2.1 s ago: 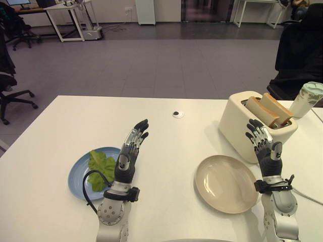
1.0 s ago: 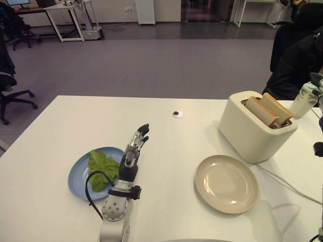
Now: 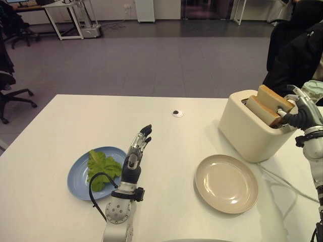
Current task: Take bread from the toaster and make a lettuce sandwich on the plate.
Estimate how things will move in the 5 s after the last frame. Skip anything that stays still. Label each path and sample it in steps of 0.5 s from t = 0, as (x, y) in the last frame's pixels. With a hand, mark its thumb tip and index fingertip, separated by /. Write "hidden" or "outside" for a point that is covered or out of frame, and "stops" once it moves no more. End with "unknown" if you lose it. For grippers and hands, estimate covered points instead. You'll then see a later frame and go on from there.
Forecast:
first bread slice: (274, 106) (261, 101) (235, 180) (232, 186) (234, 187) (237, 189) stops
green lettuce leaf: (103, 169) (103, 169) (103, 169) (104, 168) (105, 166) (106, 163) (107, 160) (109, 169) (111, 168) (126, 162) (189, 156)
beige plate: (227, 184) (227, 184) (234, 188) (238, 191) stops
left robot hand: (132, 160)/(151, 125) (133, 158)/(151, 123) (131, 160)/(149, 123) (122, 163)/(136, 131) (109, 166)/(116, 143) (96, 170)/(97, 155) (108, 160)/(105, 146) (128, 163)/(123, 142) (119, 170)/(116, 153) (117, 171)/(118, 159) (178, 156)/(180, 144)
right robot hand: (279, 110)/(286, 97) (283, 102)/(284, 87) (258, 166)/(246, 152) (266, 155)/(245, 143) (276, 137)/(249, 127) (287, 119)/(253, 111) (290, 115)/(255, 107) (295, 112)/(260, 104) (299, 112)/(262, 103) (301, 111)/(264, 102) (305, 105)/(270, 94)

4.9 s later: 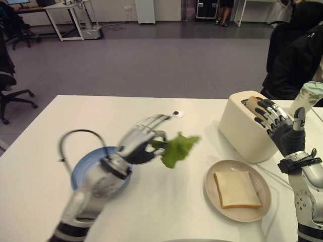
first bread slice: (237, 190) (237, 190) (237, 190) (237, 190) (237, 190) (237, 186) (238, 185) (238, 184) (238, 184) (215, 165) (194, 140)
second bread slice: (260, 116) (260, 116) (260, 113) (275, 88) (251, 154) (239, 181) (239, 185) (240, 186) (240, 186) (216, 165) (195, 139)
green lettuce leaf: (176, 149) (241, 184) (234, 182) (232, 181) (232, 181) (232, 177) (234, 174) (234, 174) (234, 174) (210, 157) (189, 134)
beige plate: (238, 191) (238, 191) (238, 191) (238, 191) (238, 191) (238, 187) (239, 186) (239, 185) (239, 185) (215, 165) (194, 139)
left robot hand: (165, 150)/(165, 137) (234, 182)/(240, 171) (222, 173)/(224, 145) (211, 171)/(210, 137) (211, 173)/(210, 133) (213, 176)/(212, 135) (214, 180)/(214, 138) (210, 188)/(211, 157) (204, 200)/(206, 186) (197, 194)/(200, 186) (189, 174)/(191, 167)
right robot hand: (301, 108)/(265, 100) (318, 90)/(288, 73) (279, 110)/(277, 96) (284, 93)/(296, 81) (264, 148)/(261, 134) (250, 173)/(245, 160) (252, 166)/(245, 158) (264, 179)/(257, 173) (282, 207)/(276, 201) (243, 198)/(239, 191) (200, 164)/(199, 151)

